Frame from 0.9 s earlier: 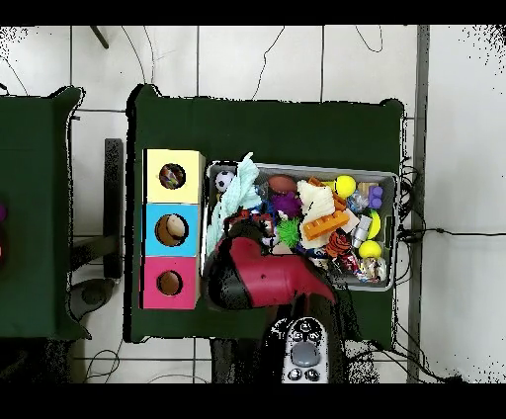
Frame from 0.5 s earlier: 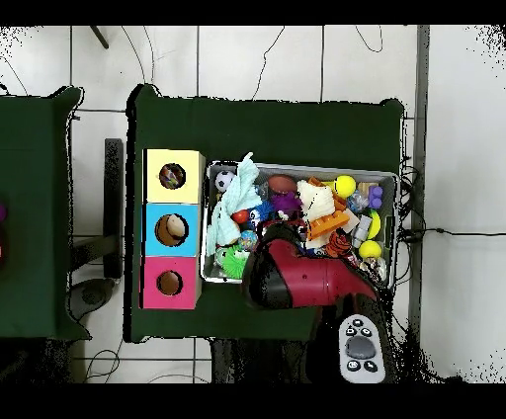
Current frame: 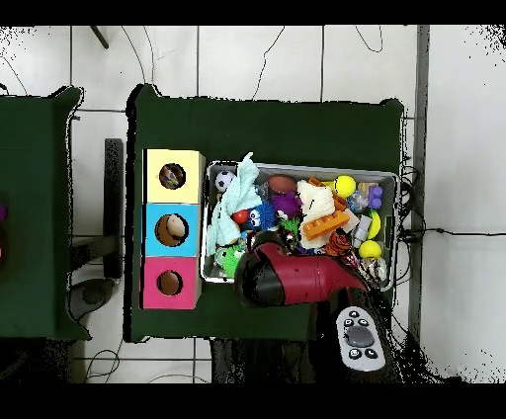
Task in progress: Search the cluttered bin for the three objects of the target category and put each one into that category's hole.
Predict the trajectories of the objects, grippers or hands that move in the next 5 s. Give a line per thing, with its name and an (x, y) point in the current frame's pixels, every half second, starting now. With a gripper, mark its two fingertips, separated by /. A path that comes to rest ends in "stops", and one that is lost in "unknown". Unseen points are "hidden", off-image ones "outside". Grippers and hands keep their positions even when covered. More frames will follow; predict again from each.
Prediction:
gripper: (268, 227)/(283, 225) (244, 264)/(260, 261) (229, 288)/(246, 285) (203, 281)/(219, 276) (200, 260)/(215, 255) (201, 254)/(216, 248) (203, 254)/(218, 248) (206, 254)/(222, 248) stops

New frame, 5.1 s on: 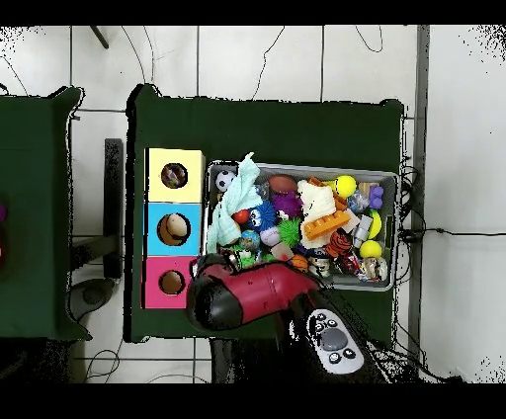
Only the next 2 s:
gripper: (206, 254)/(222, 249) (218, 258)/(233, 253) (238, 255)/(253, 251) (245, 251)/(261, 247) (256, 256)/(272, 252)

